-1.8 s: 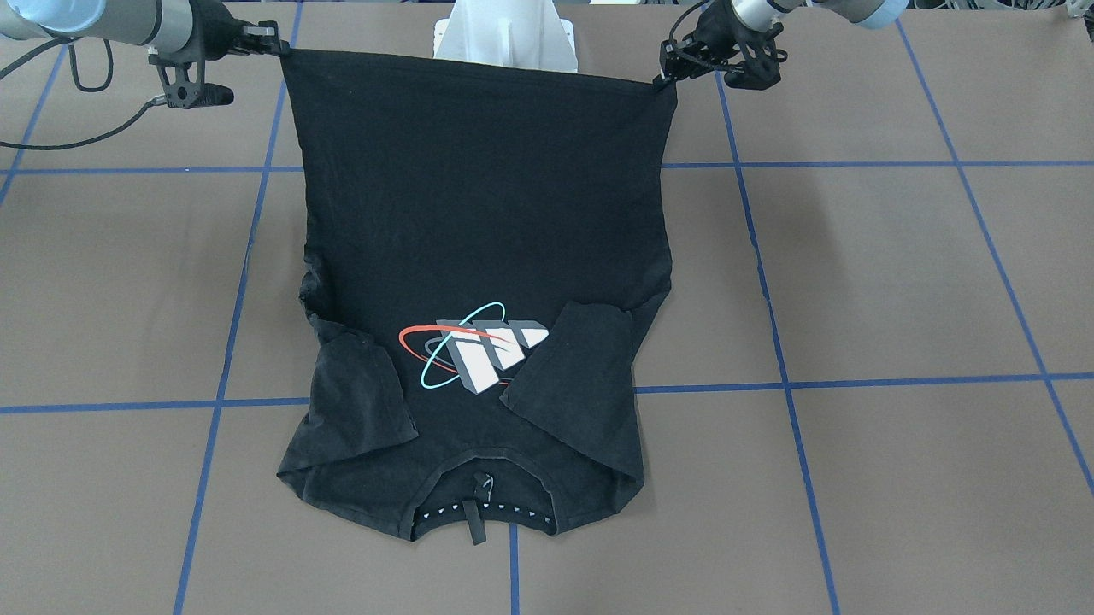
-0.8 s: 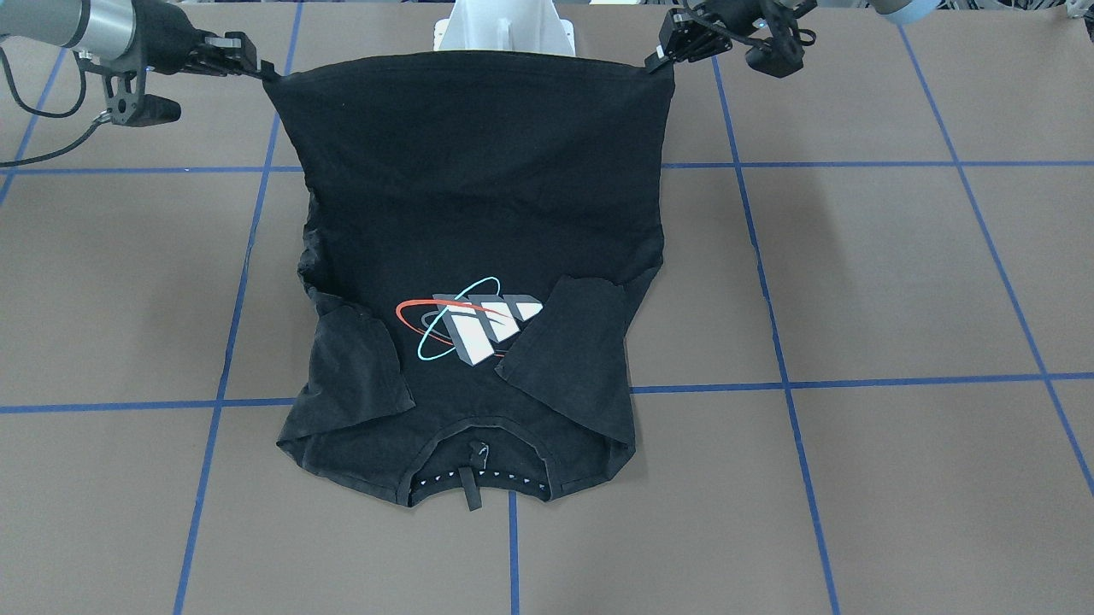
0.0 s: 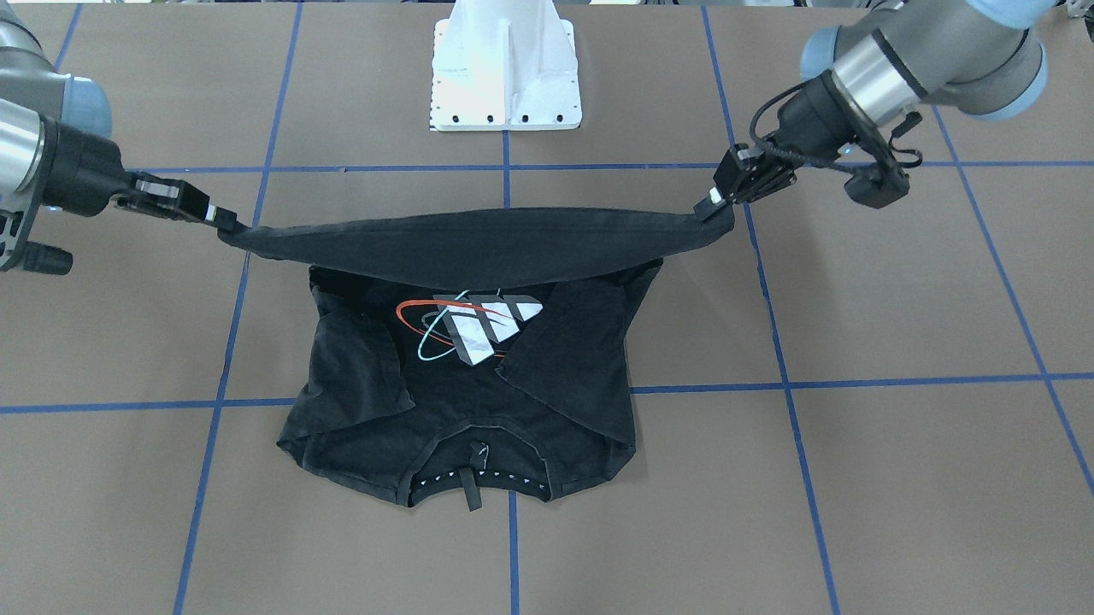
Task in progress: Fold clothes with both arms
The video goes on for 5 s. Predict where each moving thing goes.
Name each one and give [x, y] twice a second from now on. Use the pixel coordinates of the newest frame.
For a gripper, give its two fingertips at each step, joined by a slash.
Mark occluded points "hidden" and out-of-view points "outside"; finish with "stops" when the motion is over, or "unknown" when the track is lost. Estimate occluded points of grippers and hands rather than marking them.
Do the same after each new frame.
black T-shirt: [472, 340] [472, 353] [472, 366] stops
robot's left gripper: [698, 220]/[698, 220] [694, 300]/[693, 300] [693, 333]/[692, 333] [666, 366]/[665, 366] [671, 373]/[670, 373] [682, 386]/[682, 386] [679, 386]/[679, 386] [673, 384]/[672, 385] [666, 382]/[666, 383] [678, 387]/[667, 391] [707, 381]/[669, 395]
robot's right gripper: [233, 225]/[232, 225] [198, 317]/[197, 317] [217, 373]/[216, 373] [252, 379]/[251, 379] [245, 388]/[244, 388] [216, 409]/[215, 408] [213, 413]/[212, 413] [225, 415]/[225, 415] [237, 414]/[236, 413] [241, 426]/[217, 414] [257, 416]/[210, 395]

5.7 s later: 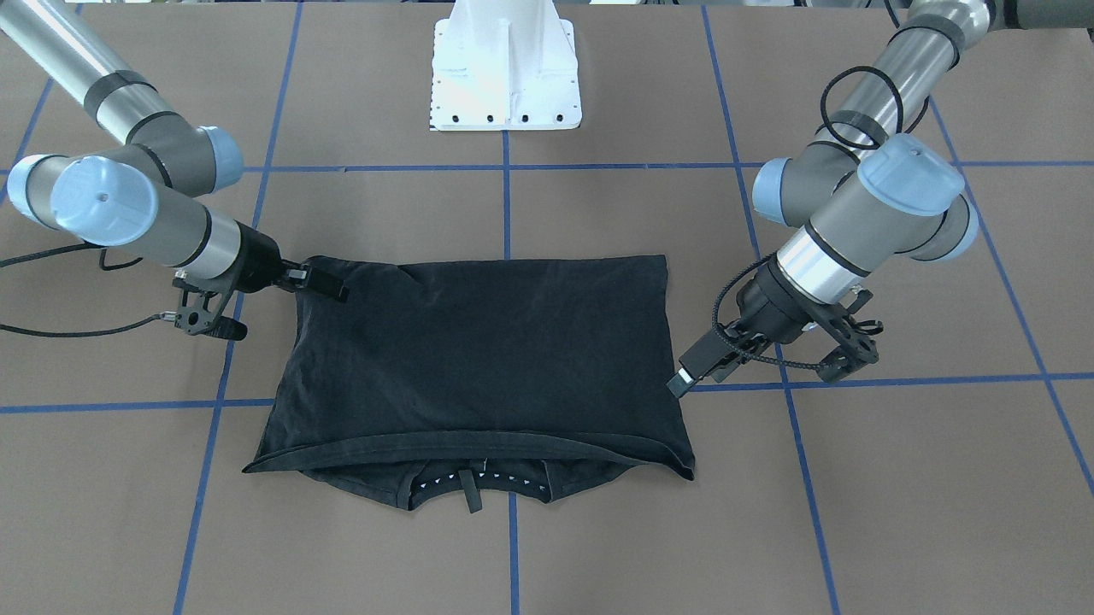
black T-shirt: [477, 372] [477, 372] [477, 372] [477, 372] [476, 366] [465, 316] [457, 275] stops
robot's left gripper: [711, 379]/[673, 391] [713, 377]/[675, 391] [710, 376]/[673, 390] [711, 376]/[673, 390] [712, 377]/[675, 391] [716, 376]/[679, 391] [722, 374]/[685, 390] [710, 354]/[673, 366] [686, 273]/[649, 278] [662, 250]/[627, 258] [652, 266]/[617, 277]
robot's right gripper: [346, 296]/[298, 287] [347, 279]/[300, 272] [333, 276]/[286, 269] [334, 272]/[301, 267] [314, 259]/[313, 258] [324, 183]/[322, 183] [386, 83]/[384, 84] [405, 92]/[372, 94] [369, 146]/[323, 147] [362, 159]/[316, 161] [361, 160]/[316, 162]

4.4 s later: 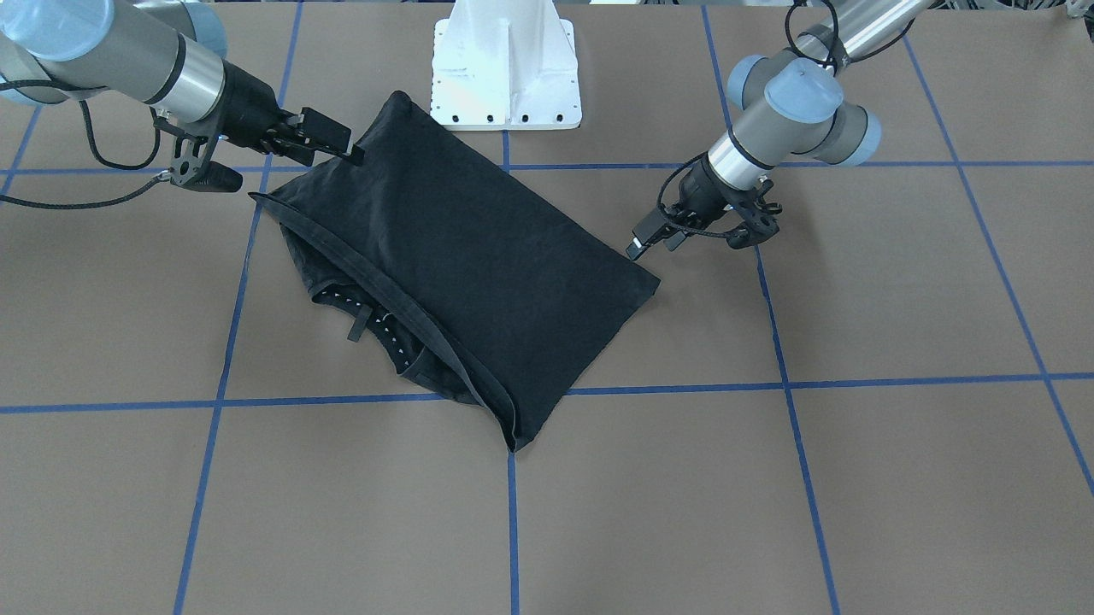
black T-shirt: [460, 273] [460, 273] [460, 273] [470, 282] [490, 298] [509, 315] [508, 342] [516, 361] [528, 375] stops
robot's left gripper: [665, 249]/[630, 257] [652, 265]/[617, 275] [649, 272]/[619, 282] [639, 280]/[628, 284] [655, 301]/[655, 301] [682, 361]/[681, 362] [648, 449]/[648, 450] [655, 492]/[654, 492] [665, 502]/[661, 504] [695, 484]/[645, 507] [743, 432]/[687, 448]
robot's right gripper: [362, 159]/[316, 160] [362, 160]/[316, 162] [361, 160]/[315, 162] [361, 160]/[315, 161] [361, 160]/[316, 161] [361, 164]/[315, 165] [359, 169]/[313, 169] [356, 175]/[311, 174] [355, 179]/[310, 178] [362, 188]/[315, 193] [370, 204]/[316, 217]

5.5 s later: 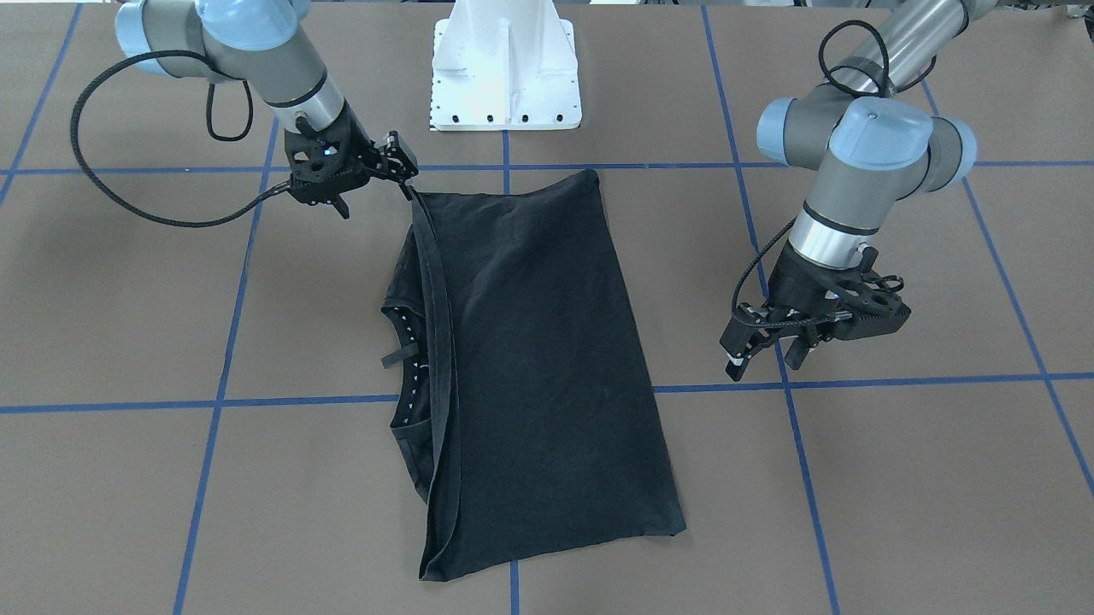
robot's right gripper: [408, 197]/[350, 214] [438, 189]/[383, 210] [443, 196]/[391, 215] [435, 202]/[387, 217] [428, 204]/[381, 218] [421, 210]/[373, 224] [400, 219]/[350, 231] [396, 216]/[341, 229] [433, 233]/[376, 247] [435, 256]/[378, 269] [426, 264]/[370, 276]

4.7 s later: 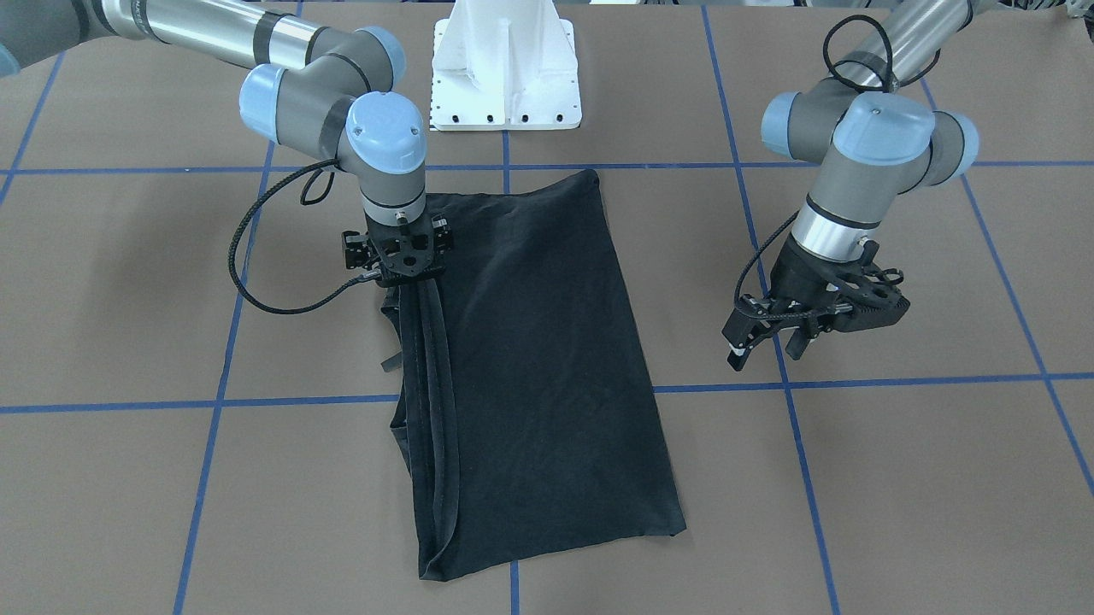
robot's right gripper: [430, 260]/[374, 272] [421, 269]/[365, 279] [391, 281]/[332, 292] [377, 275]/[316, 288] [428, 272]/[369, 288] [445, 283]/[388, 298] [437, 287]/[380, 301] [431, 288]/[374, 302] [416, 296]/[358, 309] [382, 308]/[322, 320] [373, 312]/[309, 325]

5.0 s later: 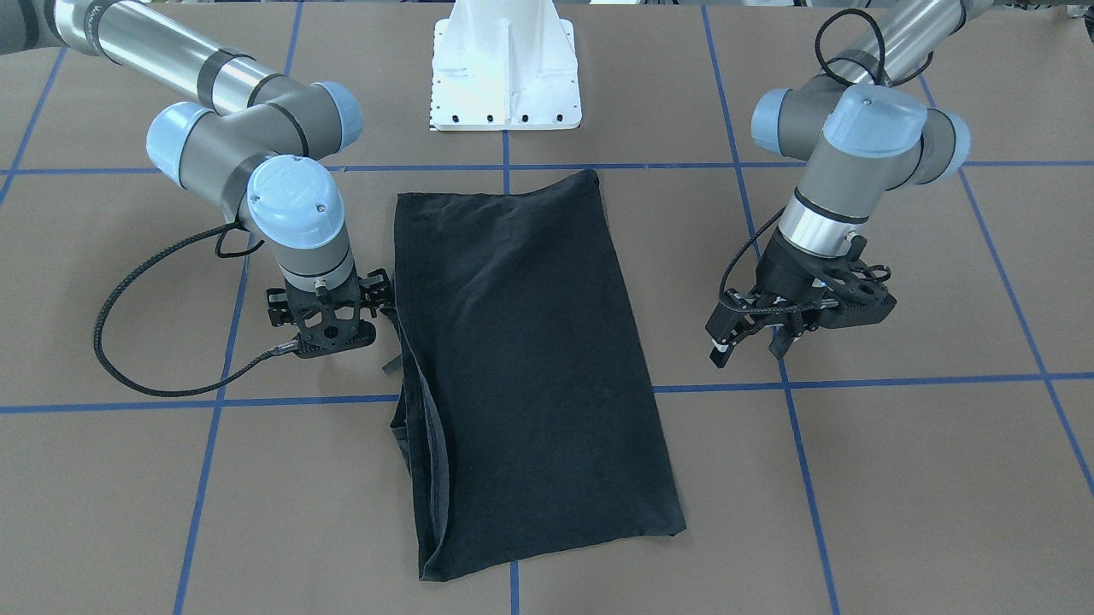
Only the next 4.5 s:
robot's left gripper: [773, 356]/[718, 364] [773, 356]/[719, 364] [776, 356]/[722, 363] [776, 356]/[721, 363] [769, 355]/[714, 362] [763, 354]/[707, 359] [745, 295]/[690, 289] [701, 244]/[659, 237] [638, 198]/[602, 197] [614, 179]/[578, 180]
robot's right gripper: [372, 312]/[309, 325] [419, 333]/[354, 348] [451, 397]/[387, 412] [438, 417]/[374, 432] [369, 439]/[303, 458] [349, 439]/[277, 461] [359, 343]/[291, 359] [362, 266]/[300, 279] [368, 245]/[312, 262] [368, 244]/[313, 261]

